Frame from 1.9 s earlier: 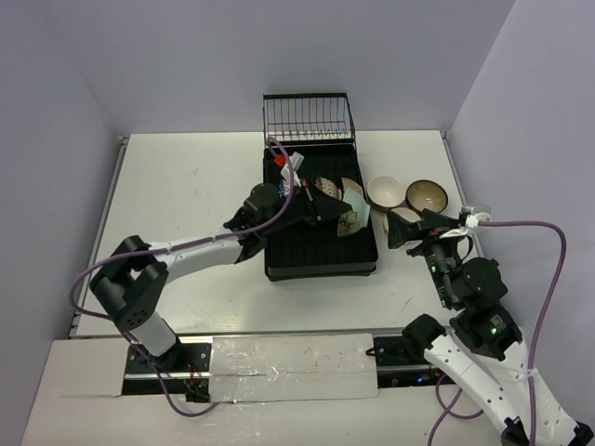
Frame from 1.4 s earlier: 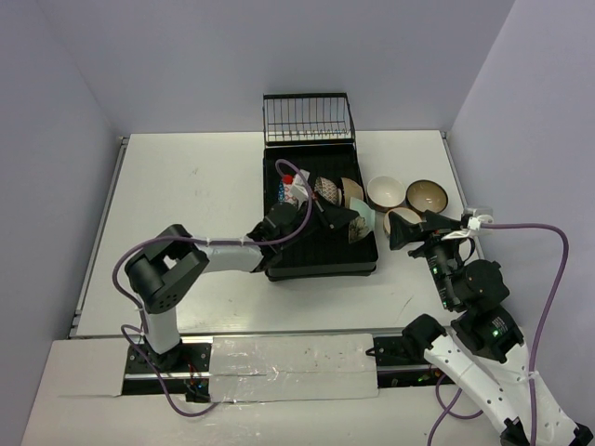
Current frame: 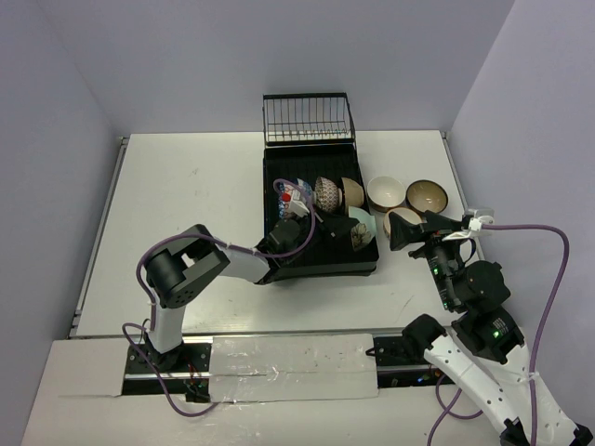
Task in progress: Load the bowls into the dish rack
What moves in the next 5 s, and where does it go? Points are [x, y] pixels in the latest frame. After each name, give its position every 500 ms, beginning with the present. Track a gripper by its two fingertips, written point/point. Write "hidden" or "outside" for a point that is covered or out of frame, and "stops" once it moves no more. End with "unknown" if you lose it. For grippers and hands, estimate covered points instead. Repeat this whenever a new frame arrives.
white bowl with dark stripes: [402, 226] [402, 226] [402, 226] [402, 226] [402, 226] [402, 226] [403, 224] [409, 219] [360, 186] [309, 215] [299, 225]
robot's left gripper: [357, 221]/[357, 220] [352, 227]/[352, 227] [343, 227]/[353, 220] [318, 196]/[345, 194] [251, 204]/[284, 210] [243, 210]/[276, 219] [250, 215]/[281, 225] [276, 221]/[301, 242] [284, 214]/[300, 247] [287, 235]/[292, 265] [290, 254]/[289, 273]
robot's right gripper: [392, 212]/[425, 211] [392, 213]/[425, 211] [396, 211]/[430, 213] [405, 208]/[437, 224] [407, 224]/[427, 242] [410, 231]/[422, 244] [415, 237]/[417, 239] [425, 232]/[425, 233] [383, 184]/[384, 184] [329, 210]/[330, 210] [318, 218]/[319, 218]

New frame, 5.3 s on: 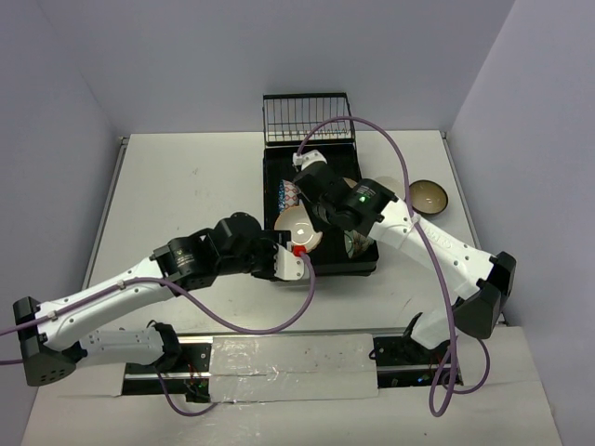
white bowl with dark stripes: [298, 229] [300, 233] [301, 239] [301, 242] [300, 246] [297, 246] [297, 229] [314, 217] [325, 223] [327, 232] [332, 234]
robot's left gripper: [287, 241]/[288, 262] [286, 240]/[286, 258] [289, 249]/[288, 265] [291, 258]/[290, 266] [292, 268]/[291, 273] [290, 272]/[289, 274] [295, 259]/[295, 260] [319, 227]/[319, 228] [327, 224]/[327, 224] [329, 233]/[330, 233] [335, 230]/[335, 230]
robot's right gripper: [319, 217]/[320, 217] [320, 220]/[321, 220] [319, 226]/[320, 226] [318, 227]/[319, 227] [314, 232]/[315, 231] [301, 243]/[315, 228] [328, 204]/[362, 189] [374, 199]/[411, 199] [384, 200]/[421, 203] stops

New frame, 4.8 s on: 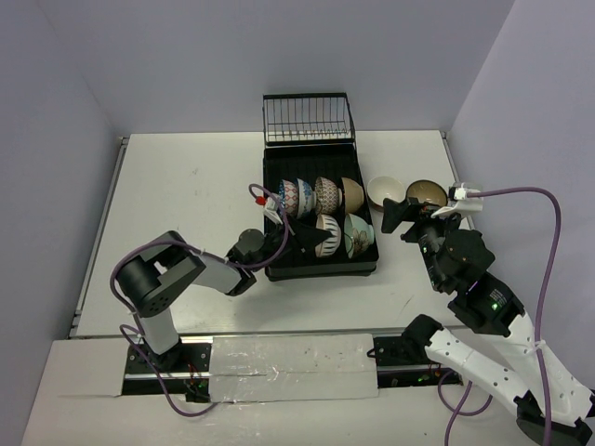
robot's left gripper: [330, 233]/[330, 233] [337, 231]/[338, 230] [339, 229]/[339, 229] [341, 231]/[341, 231] [329, 236]/[332, 235] [319, 219]/[328, 220] [247, 183]/[275, 182] [209, 203]/[242, 206] [208, 206]/[241, 210] stops
robot's right gripper: [387, 199]/[423, 202] [387, 199]/[424, 202] [386, 200]/[422, 203] [386, 201]/[422, 204] [386, 200]/[422, 204] [396, 191]/[431, 202] [404, 190]/[429, 203] [398, 200]/[419, 202] [400, 199]/[418, 198] [402, 199]/[417, 198] [406, 201]/[420, 201]

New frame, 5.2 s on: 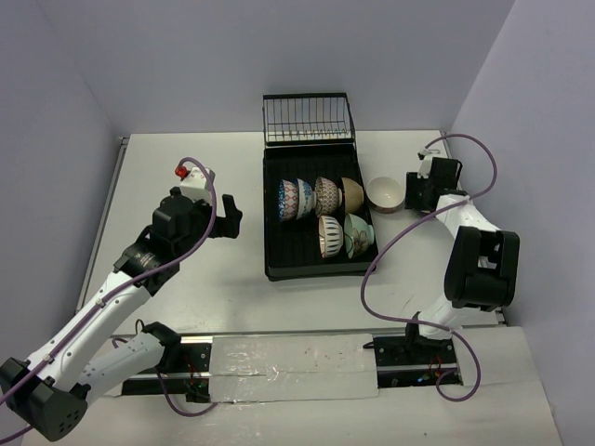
dark blue bowl with brown interior: [427, 198] [427, 198] [430, 201] [409, 157] [366, 98] [328, 82] [326, 89] [327, 105] [333, 110] [335, 112] [323, 112]
robot's right gripper: [406, 200]/[421, 200] [406, 204]/[416, 204] [412, 199]/[414, 199] [412, 195]/[414, 195] [355, 90]/[357, 90] [316, 75]/[318, 75] [322, 77]/[324, 78] [322, 93]/[323, 93] [331, 102]/[331, 103] [335, 106]/[335, 107] [325, 98]/[326, 99]

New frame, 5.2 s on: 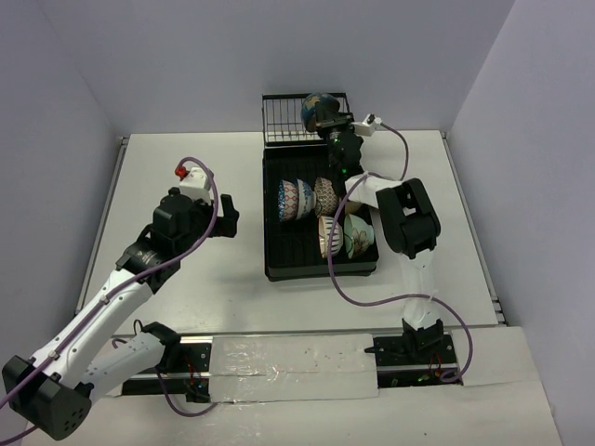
red bowl with white interior: hidden [385, 194] [385, 194] [385, 194] [385, 194] [385, 194] [385, 194] [386, 192] [395, 186] [350, 162] [314, 225]
robot's left gripper: [205, 209]/[237, 213] [205, 210]/[237, 214] [205, 210]/[237, 214] [204, 210]/[237, 214] [202, 210]/[235, 213] [199, 210]/[233, 213] [199, 210]/[232, 213] [204, 210]/[237, 214] [234, 210]/[262, 227] [275, 208]/[290, 246] [294, 233]/[296, 268]
robot's right gripper: [317, 101]/[318, 102] [319, 113]/[319, 114] [321, 122]/[321, 124] [321, 122]/[322, 127] [338, 117]/[346, 128] [406, 160]/[420, 174] [398, 193]/[409, 203] [403, 197]/[403, 197] [418, 189]/[418, 189] [373, 162]/[373, 162] [333, 215]/[333, 215]

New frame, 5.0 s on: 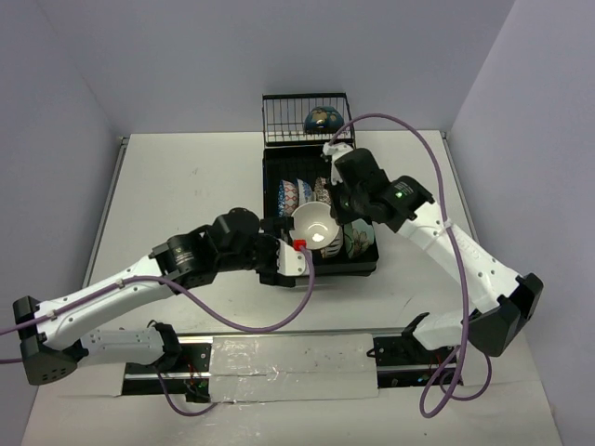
red bowl with white interior: [314, 225] [303, 236] [302, 240] [301, 242] [297, 242] [287, 237] [299, 230] [299, 236] stops
robot's left gripper: [294, 231]/[296, 267] [295, 250]/[293, 277] [295, 259]/[293, 275] [296, 266]/[295, 270] [292, 273]/[292, 273] [293, 260]/[293, 260] [302, 236]/[302, 236] stops
robot's right gripper: [335, 213]/[335, 213] [322, 222]/[322, 222] [319, 225]/[319, 225] [317, 226]/[317, 226] [303, 231]/[322, 218] [327, 202]/[360, 189] [359, 196]/[393, 190] [366, 197]/[401, 192] [365, 198]/[400, 191] [359, 199]/[393, 190] [359, 198]/[394, 189]

